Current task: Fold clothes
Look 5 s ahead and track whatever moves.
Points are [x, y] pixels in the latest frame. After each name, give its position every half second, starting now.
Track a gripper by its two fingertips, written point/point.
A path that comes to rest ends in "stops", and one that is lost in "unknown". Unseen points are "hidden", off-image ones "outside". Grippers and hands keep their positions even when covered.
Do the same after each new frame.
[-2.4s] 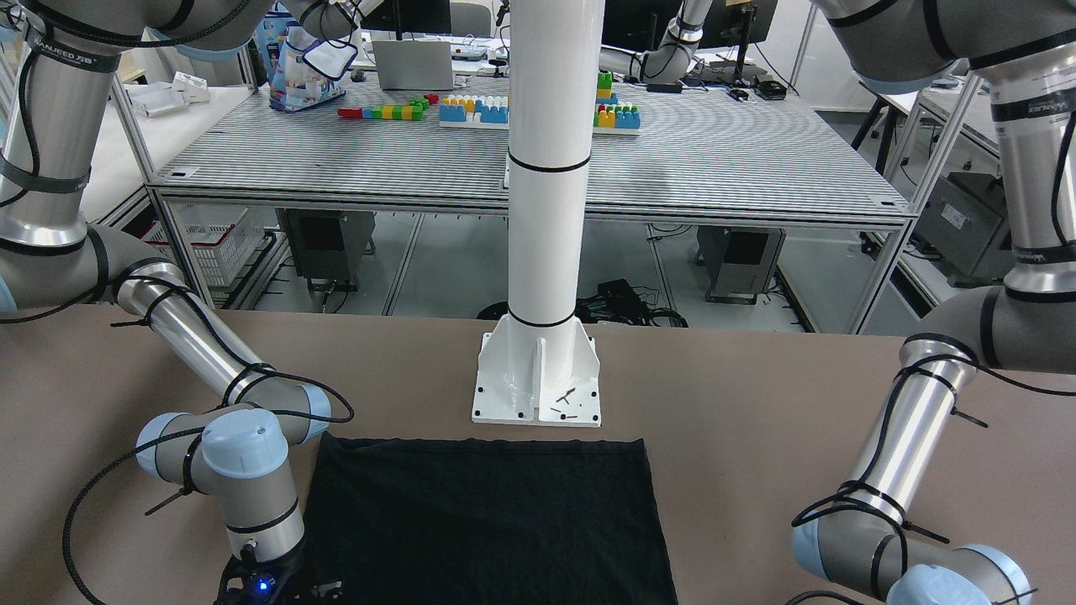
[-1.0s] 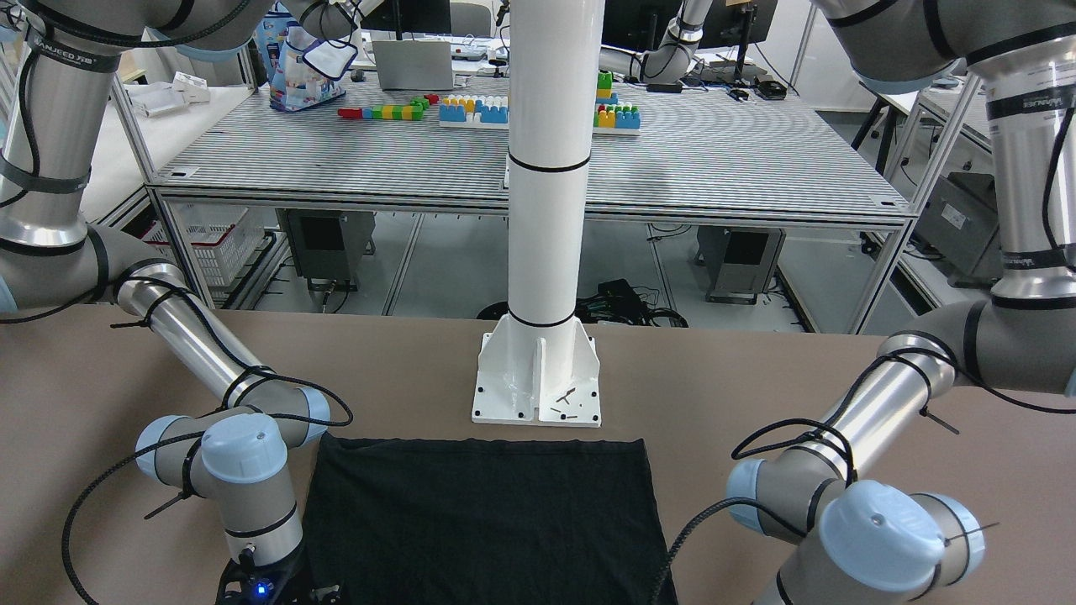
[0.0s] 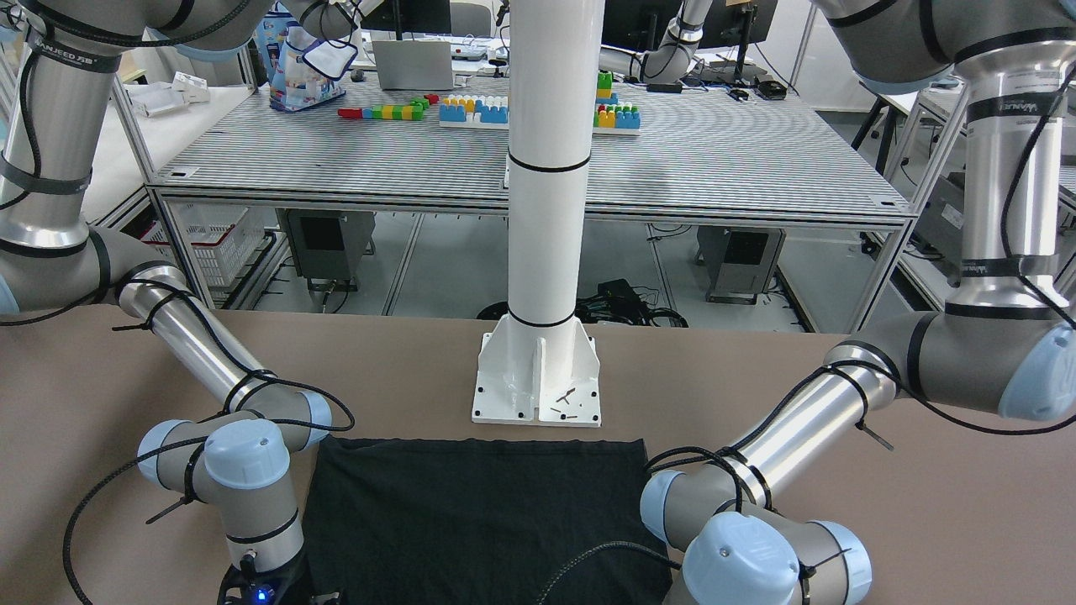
left gripper: outside outside outside outside outside [322, 445]/[366, 453] [319, 443]/[353, 448] [315, 442]/[340, 442] [318, 440]/[333, 439] [335, 438]/[340, 438] [342, 436]/[347, 436]
right gripper: outside outside outside outside outside [608, 578]/[676, 598] [605, 575]/[674, 594] [602, 573]/[672, 591] [601, 566]/[670, 583] [606, 544]/[666, 559] [615, 468]/[654, 474]

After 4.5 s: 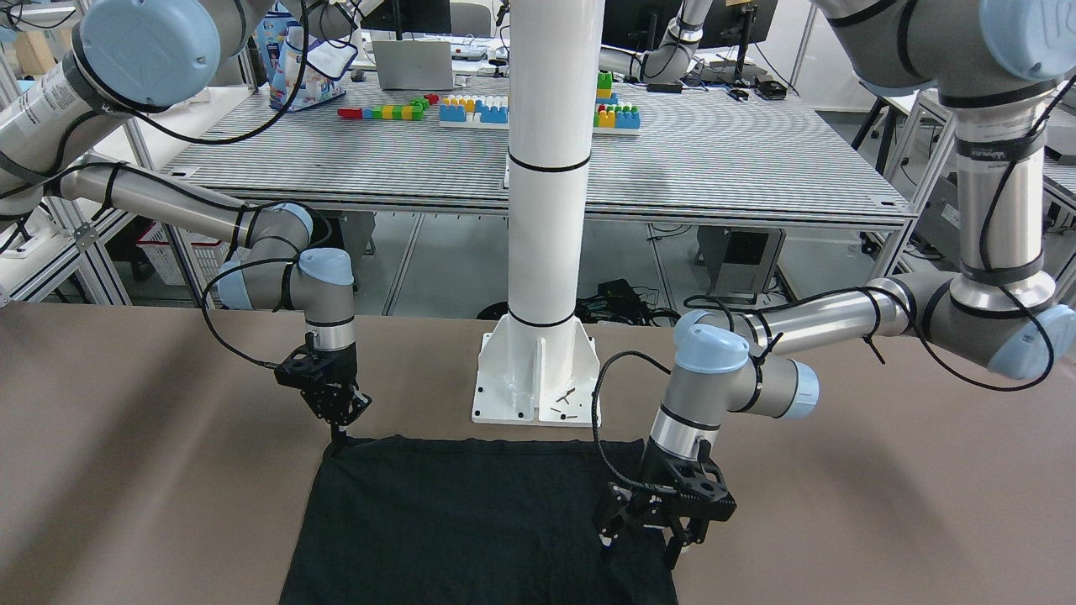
black cloth: [481, 528] [481, 528] [481, 528] [481, 528] [481, 528] [481, 528] [489, 524] [501, 519] [496, 529] [464, 550] [410, 581]
left gripper: [335, 439]/[340, 439] [342, 436]/[347, 436] [345, 435]/[350, 435] [345, 435]/[350, 435] [345, 435]/[350, 435] [345, 435]/[350, 435] [351, 428]/[356, 428] [360, 417]/[365, 417] [349, 456]/[355, 455] outside outside
right gripper: [605, 551]/[667, 566] [615, 475]/[655, 481] [621, 441]/[648, 444] [624, 442]/[646, 445] [629, 443]/[644, 445] [634, 443]/[641, 444] [643, 436]/[648, 436] [654, 426]/[659, 426] [654, 485]/[660, 486] outside outside

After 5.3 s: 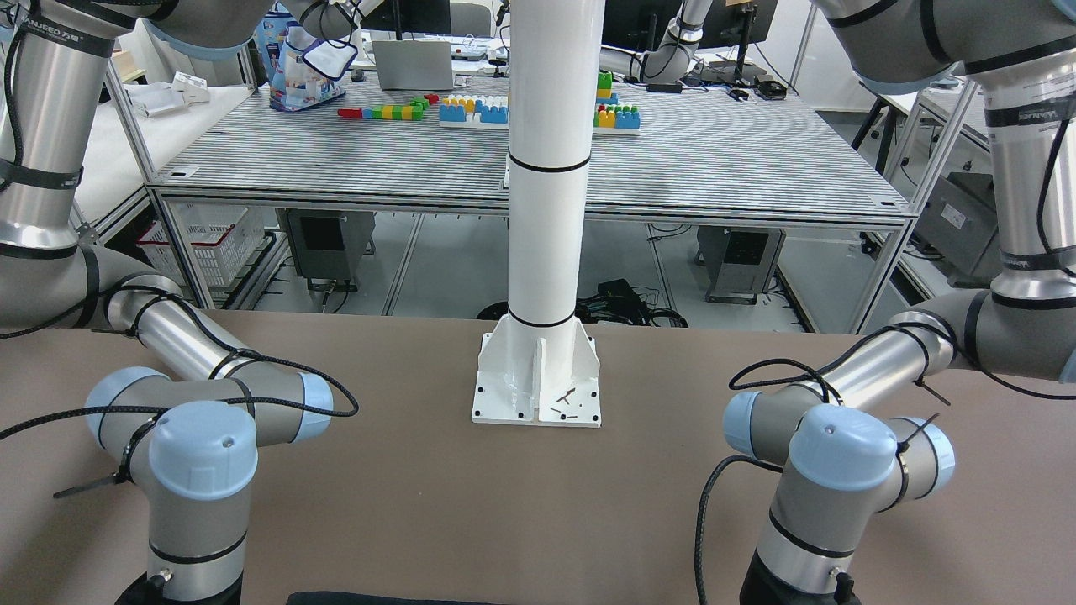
black cloth: [378, 600] hidden hidden hidden hidden hidden hidden hidden hidden hidden [408, 549]

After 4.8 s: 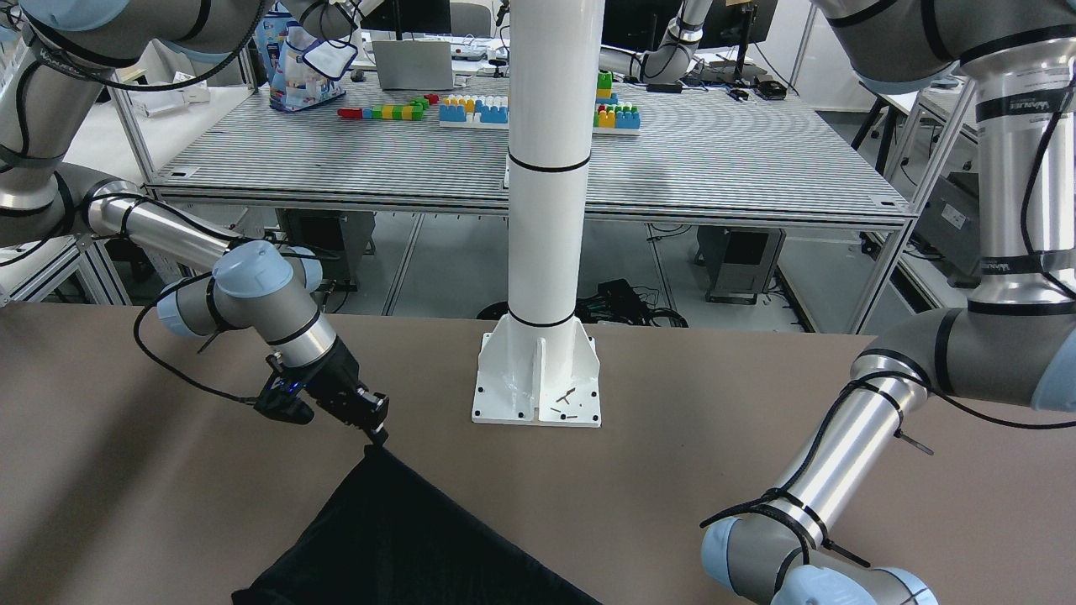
black cloth: [403, 551] [416, 544] [428, 537] [430, 536] [430, 536] [430, 536] [460, 544] [491, 552] [514, 559] [519, 563] [524, 568]
left gripper: [375, 444]/[382, 442] [387, 430]/[409, 431] [398, 416]/[436, 420] [396, 434]/[438, 436] [391, 459]/[434, 458] [385, 484]/[431, 479] [387, 493]/[433, 487] [389, 500]/[435, 494] [393, 508]/[441, 501] [403, 515]/[455, 507] [412, 522]/[469, 514]

